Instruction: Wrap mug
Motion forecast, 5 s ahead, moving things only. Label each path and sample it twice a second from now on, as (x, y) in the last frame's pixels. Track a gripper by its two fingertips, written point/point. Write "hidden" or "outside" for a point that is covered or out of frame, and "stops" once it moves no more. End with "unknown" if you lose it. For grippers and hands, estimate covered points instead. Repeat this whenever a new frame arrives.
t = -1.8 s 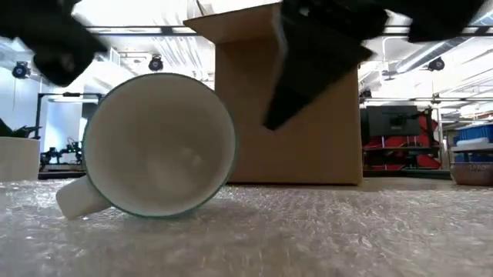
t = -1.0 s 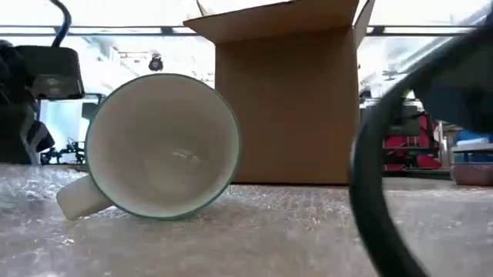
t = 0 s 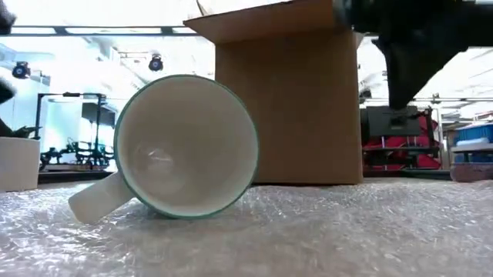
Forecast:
blue and white patterned mug: (180, 150) (180, 150) (182, 150) (184, 150) (184, 150) (184, 151) (157, 150) (131, 139) (171, 126) (212, 138) (252, 150)
bubble wrap sheet: (246, 227) (246, 227) (246, 224) (246, 223) (246, 225) (246, 227) (245, 227) (243, 226) (240, 220) (231, 207) (221, 193)
left gripper: outside (67, 165)/(75, 160) (81, 182)/(92, 180) (88, 169)/(99, 168) (106, 147)/(116, 144) (124, 124)/(132, 121) (118, 151)/(127, 148) (109, 169)/(116, 166) (112, 168)/(120, 166) (116, 170)/(124, 167) (121, 172)/(129, 169)
right gripper: (391, 108)/(402, 109) (416, 141)/(426, 141) (418, 174)/(432, 176) (387, 167)/(400, 171) (351, 137)/(360, 142) (315, 106)/(320, 113) (225, 117)/(230, 134) (186, 131)/(192, 141) (229, 119)/(238, 131) (263, 140)/(279, 157) (297, 161)/(319, 183)

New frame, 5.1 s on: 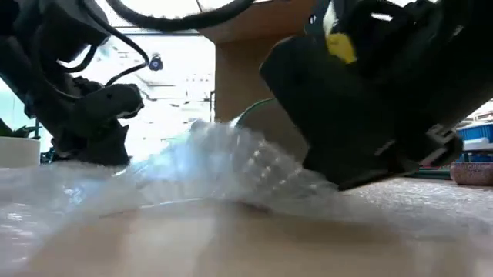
blue and white patterned mug: (260, 152) (220, 151) (212, 151) (212, 151) (195, 151) stops
bubble wrap sheet: (220, 191) (228, 201) (231, 208) (231, 209) (238, 222) (236, 216) (241, 220) (243, 223) (242, 220) (233, 214) (221, 205)
left gripper: (122, 172)/(129, 169) (123, 173)/(131, 170) (132, 168)/(140, 163) (119, 181)/(128, 177) (122, 189)/(131, 184) (125, 161)/(132, 156) (136, 161)/(144, 157) (145, 175)/(153, 172) (146, 182)/(156, 179) (139, 169)/(148, 164) (126, 144)/(135, 138)
right gripper: (303, 165)/(327, 189) (292, 107)/(305, 116) (281, 100)/(289, 104) (252, 116)/(261, 118) (230, 116)/(239, 118) (294, 115)/(302, 119) (336, 140)/(344, 144) (333, 164)/(342, 170) (322, 166)/(332, 172) (295, 133)/(304, 140) (251, 86)/(260, 94)

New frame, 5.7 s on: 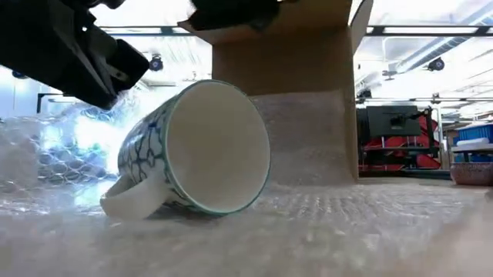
blue and white patterned mug: (193, 152) (195, 151) (195, 149) (183, 147) (164, 145) (145, 152) (140, 154) stops
bubble wrap sheet: (204, 194) (196, 193) (183, 190) (171, 183) (160, 175) (167, 204) (173, 217) (172, 216) (171, 214) (170, 212) (174, 218)
left gripper: (108, 110)/(117, 101) (106, 132)/(116, 123) (97, 132)/(109, 125) (78, 110)/(90, 104) (55, 83)/(66, 76) (10, 108)/(12, 103) (11, 141)/(21, 137) (23, 141)/(35, 136) (35, 132)/(46, 127) (47, 123)/(56, 117) (28, 178)/(52, 175)
right gripper: (190, 20)/(197, 29) (218, 52)/(227, 61) (245, 78)/(256, 91) (234, 89)/(245, 104) (198, 93)/(209, 104) (173, 110)/(184, 121) (167, 126)/(180, 138) (167, 131)/(180, 142) (167, 133)/(180, 144) stops

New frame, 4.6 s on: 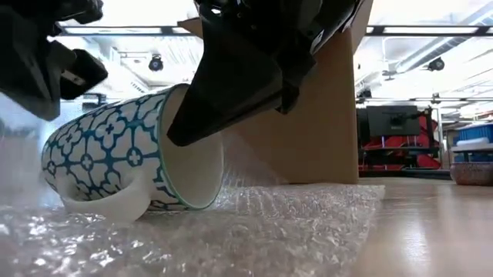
bubble wrap sheet: (169, 212) (176, 219) (169, 222) (167, 220) (166, 219) (166, 219) (166, 219) (166, 220) (165, 219) (160, 215) (160, 202)
left gripper: (49, 121)/(59, 115) (23, 192)/(50, 190) (37, 163)/(50, 158) (64, 129)/(75, 123) (56, 126)/(66, 121) (9, 152)/(26, 147) (3, 169)/(24, 162) (2, 173)/(21, 166) (0, 172)/(21, 165) (0, 145)/(28, 143) (18, 123)/(46, 121)

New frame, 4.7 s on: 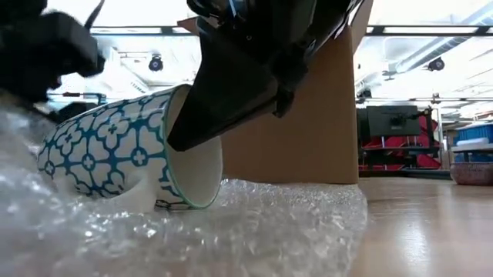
blue and white patterned mug: (136, 154) (136, 154) (136, 154) (136, 154) (136, 154) (136, 154) (138, 154) (141, 154) (143, 155) stops
bubble wrap sheet: (158, 214) (161, 194) (164, 174) (163, 166) (159, 168) (155, 169) (152, 178) (149, 189) (146, 200) (142, 196) (142, 193)
left gripper: (0, 135)/(31, 135) (30, 114)/(56, 112) (61, 94)/(81, 89) (72, 90)/(90, 84) (70, 96)/(87, 91) (68, 103)/(85, 97) (72, 111)/(102, 102) (78, 120)/(124, 105) (83, 129)/(146, 109) stops
right gripper: (168, 142)/(180, 152) (169, 141)/(182, 151) (171, 140)/(183, 150) (174, 145)/(186, 155) (179, 153)/(191, 163) (184, 161)/(196, 171) (234, 172)/(249, 179) (295, 183)/(313, 187) (357, 194)/(377, 195) (331, 187)/(354, 190) (310, 180)/(333, 185)

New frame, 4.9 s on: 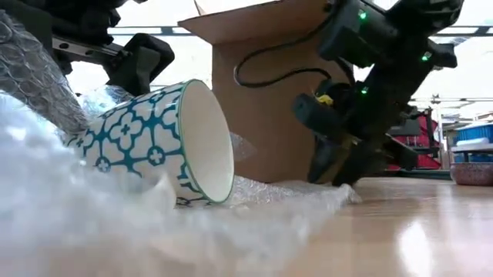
blue and white patterned mug: (147, 154) (147, 154) (147, 154) (147, 154) (147, 154) (149, 154) (151, 154) (153, 154) (157, 152) (165, 150) (168, 150)
bubble wrap sheet: (139, 192) (154, 194) (173, 185) (205, 162) (207, 166) (204, 169) (204, 170) (216, 160) (208, 155) (200, 162) (197, 165)
left gripper: (86, 131)/(148, 109) (87, 132)/(148, 109) (87, 132)/(148, 109) (87, 132)/(148, 109) (87, 132)/(148, 109) (88, 131)/(149, 109) (91, 130)/(150, 109) (92, 130)/(150, 109) (90, 131)/(153, 108) (94, 133)/(154, 109) (96, 134)/(156, 110)
right gripper: (310, 182)/(336, 186) (306, 161)/(317, 167) (275, 88)/(282, 95) (377, 56)/(391, 70) (378, 38)/(403, 59) (274, 59)/(282, 67) (227, 94)/(235, 103) (266, 99)/(274, 107) (277, 35)/(281, 42) (289, 70)/(293, 75) (353, 69)/(362, 88)

